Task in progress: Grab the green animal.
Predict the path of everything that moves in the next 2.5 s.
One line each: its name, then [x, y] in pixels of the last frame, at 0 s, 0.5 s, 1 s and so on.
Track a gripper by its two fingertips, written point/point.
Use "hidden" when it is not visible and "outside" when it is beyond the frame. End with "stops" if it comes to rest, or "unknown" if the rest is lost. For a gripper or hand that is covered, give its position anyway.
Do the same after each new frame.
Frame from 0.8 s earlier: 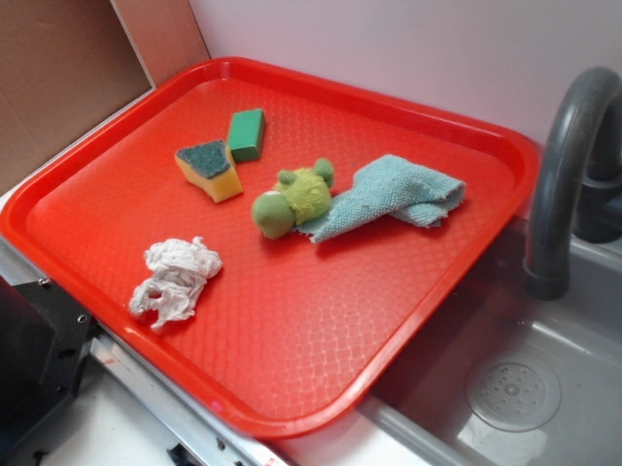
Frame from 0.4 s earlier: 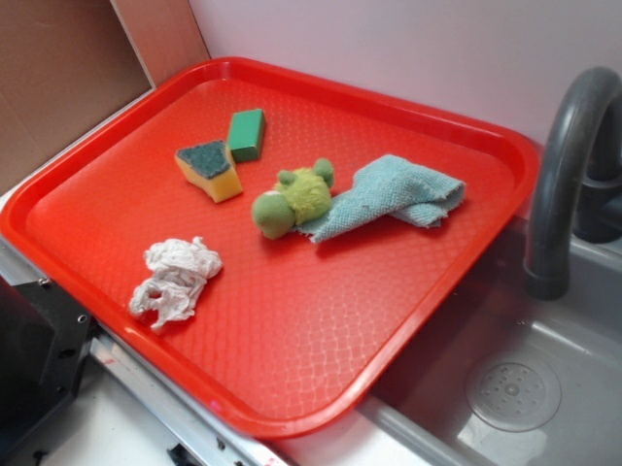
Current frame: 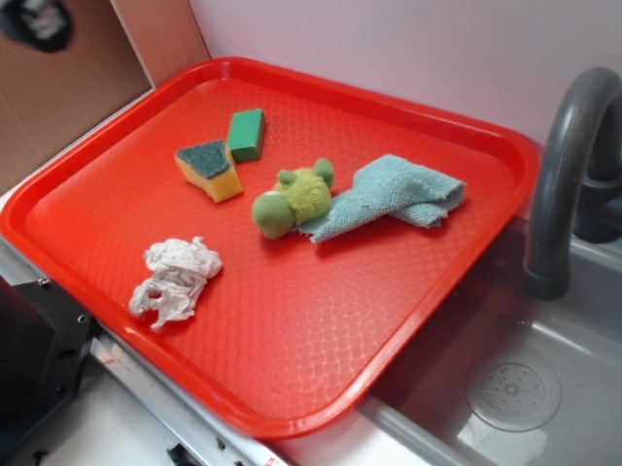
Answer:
green plush turtle: [293, 199] [293, 199] [293, 199] [290, 194] [287, 185] [284, 178]
light blue cloth: [389, 197] [389, 197] [389, 197] [387, 194] [384, 189] [382, 184]
robot's right gripper: [10, 25]/[65, 39] [160, 74]/[225, 93] [270, 138]/[332, 159] [285, 174]/[342, 198] [289, 194]/[336, 216] [289, 166]/[319, 179]

